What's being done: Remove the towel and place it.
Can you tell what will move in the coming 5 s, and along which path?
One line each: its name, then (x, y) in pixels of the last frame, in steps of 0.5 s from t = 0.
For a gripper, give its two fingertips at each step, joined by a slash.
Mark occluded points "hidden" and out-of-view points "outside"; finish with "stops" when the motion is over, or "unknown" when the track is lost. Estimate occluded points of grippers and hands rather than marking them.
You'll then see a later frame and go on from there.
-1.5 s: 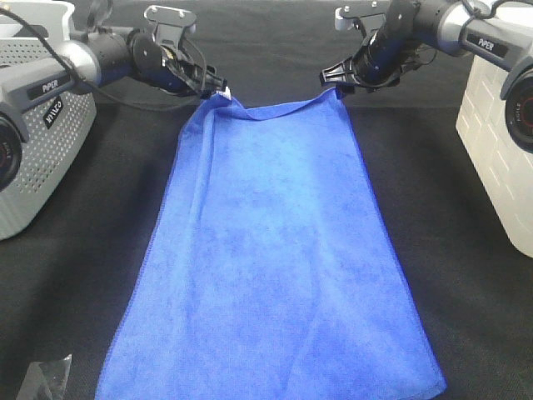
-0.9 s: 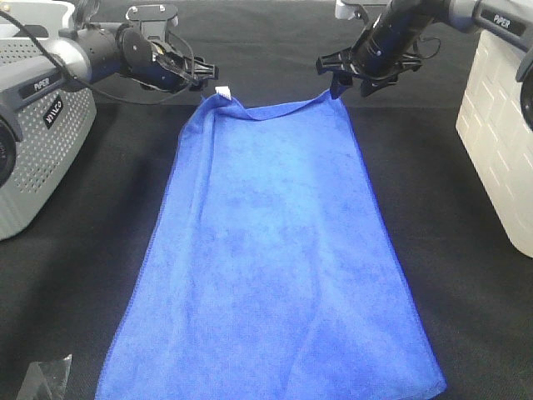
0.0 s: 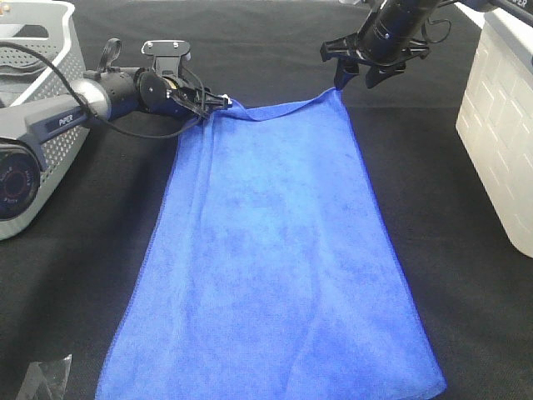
left gripper: (220, 111)/(208, 115) (218, 110)/(206, 115) (212, 103)/(201, 109) (203, 103)/(192, 109) (197, 106)/(183, 111) (191, 83)/(162, 84) (185, 60)/(140, 57) (191, 65)/(145, 64) outside outside outside
right gripper: (339, 89)/(369, 88) (340, 93)/(371, 91) (340, 93)/(371, 92) (340, 94)/(371, 93) (340, 94)/(371, 93) (344, 84)/(379, 82) (348, 73)/(387, 71) (363, 49)/(405, 45) outside outside outside

